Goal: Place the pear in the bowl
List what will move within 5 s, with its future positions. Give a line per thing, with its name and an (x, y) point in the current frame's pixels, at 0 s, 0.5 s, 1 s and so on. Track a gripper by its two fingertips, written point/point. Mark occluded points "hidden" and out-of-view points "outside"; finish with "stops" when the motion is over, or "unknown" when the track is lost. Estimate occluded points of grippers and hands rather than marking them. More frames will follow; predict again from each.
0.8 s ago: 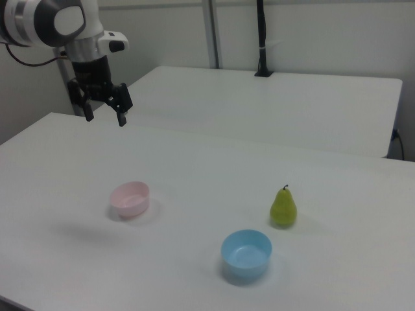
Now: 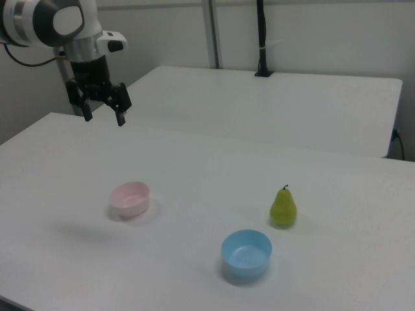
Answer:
green pear: (283, 208) (283, 208) (283, 208) (283, 208) (283, 208) (283, 205) (282, 197) (280, 190) (232, 152) (175, 122) (146, 135)
gripper: (121, 124)/(91, 120) (133, 125)/(101, 123) (200, 140)/(165, 139) (260, 163)/(226, 163) (292, 186)/(260, 186) (294, 200)/(263, 200) (295, 209)/(274, 210) (295, 197)/(273, 199) (250, 155)/(228, 156) (184, 122)/(164, 122) (139, 131)/(121, 130)

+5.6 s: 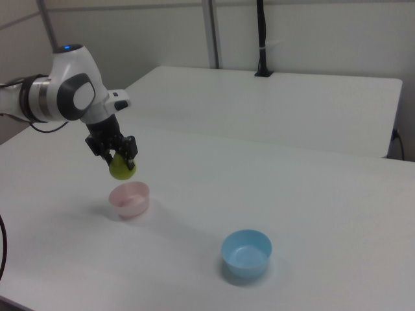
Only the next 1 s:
green pear: (122, 165) (125, 180) (128, 194)
gripper: (131, 168)/(114, 167) (137, 190)/(120, 188) (142, 187)/(118, 183)

